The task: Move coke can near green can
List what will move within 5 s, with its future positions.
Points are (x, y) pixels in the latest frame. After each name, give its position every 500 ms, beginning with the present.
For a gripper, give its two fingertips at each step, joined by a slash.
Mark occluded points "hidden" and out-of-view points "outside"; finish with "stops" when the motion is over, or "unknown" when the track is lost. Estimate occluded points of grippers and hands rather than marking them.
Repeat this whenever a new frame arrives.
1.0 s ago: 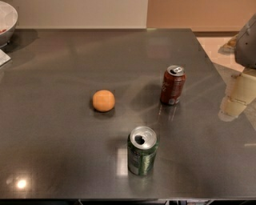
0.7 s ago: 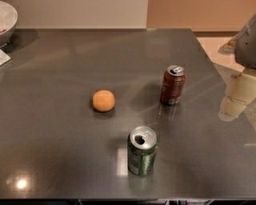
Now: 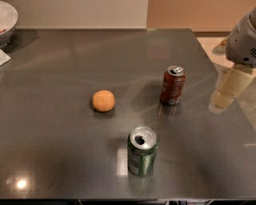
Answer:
red coke can: (173, 85) (173, 85) (173, 85) (173, 85) (173, 85) (172, 86) (172, 87) (173, 98) (174, 110) (171, 122) (170, 133)
robot gripper: (214, 110)/(213, 51) (202, 104)/(204, 53) (192, 99)/(196, 55) (184, 96)/(189, 58) (176, 93)/(182, 60) (175, 91)/(178, 66) (174, 89)/(174, 71) (177, 102)/(173, 80) (180, 114)/(173, 89) (178, 128)/(167, 100) (177, 140)/(164, 111)

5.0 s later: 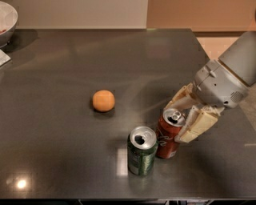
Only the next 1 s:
robot gripper: (177, 140)/(164, 111) (177, 144)/(162, 109) (183, 151)/(159, 100)

